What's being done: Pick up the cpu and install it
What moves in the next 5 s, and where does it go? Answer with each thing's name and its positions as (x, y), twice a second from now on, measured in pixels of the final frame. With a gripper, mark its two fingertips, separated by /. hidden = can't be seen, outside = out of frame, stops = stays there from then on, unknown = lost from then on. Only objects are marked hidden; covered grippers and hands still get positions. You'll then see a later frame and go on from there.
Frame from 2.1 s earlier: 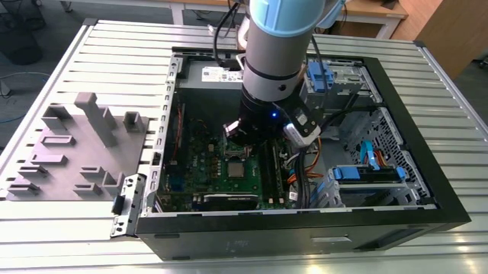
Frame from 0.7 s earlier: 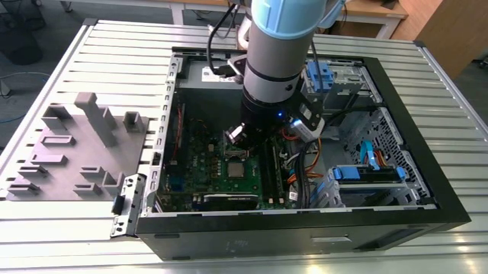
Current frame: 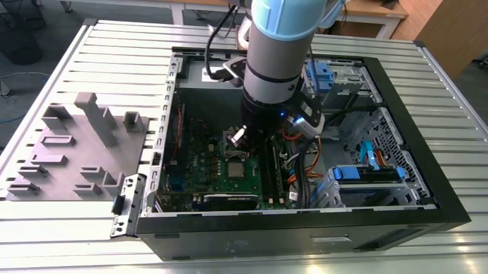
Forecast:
gripper: (257, 155)/(256, 155) (257, 155)/(257, 155) (258, 152)/(258, 152) (259, 148)/(259, 149) (259, 147)/(259, 147) (258, 146)/(258, 146) (257, 146)/(257, 146) stops

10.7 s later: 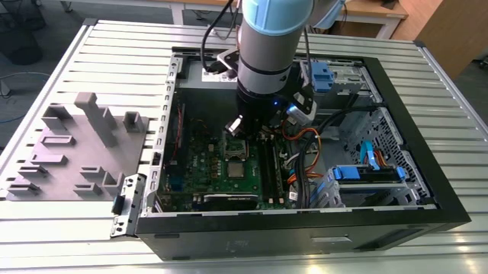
metal CPU socket load plate: (236, 145) (236, 147) (236, 148) (236, 150) (236, 152) (236, 155) (236, 158) (236, 161) (236, 164) (236, 167) (236, 170)
gripper: (253, 142)/(252, 142) (253, 140)/(253, 141) (253, 141)/(253, 142) (254, 144)/(254, 144) (254, 147)/(254, 147) (254, 150)/(254, 150) (255, 153)/(254, 153) (255, 155)/(255, 155) (257, 156)/(257, 156) (260, 156)/(260, 156) (261, 156)/(261, 157)

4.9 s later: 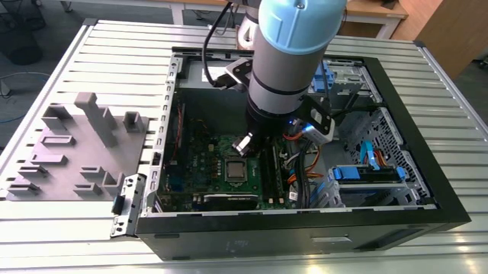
gripper: (261, 156)/(261, 157) (261, 156)/(261, 157) (261, 156)/(261, 156) (261, 155)/(261, 155) (261, 155)/(261, 155) (261, 154)/(261, 155) (261, 153)/(261, 154) (261, 151)/(261, 151) (261, 149)/(260, 149) (260, 146)/(260, 146) (260, 144)/(260, 144)

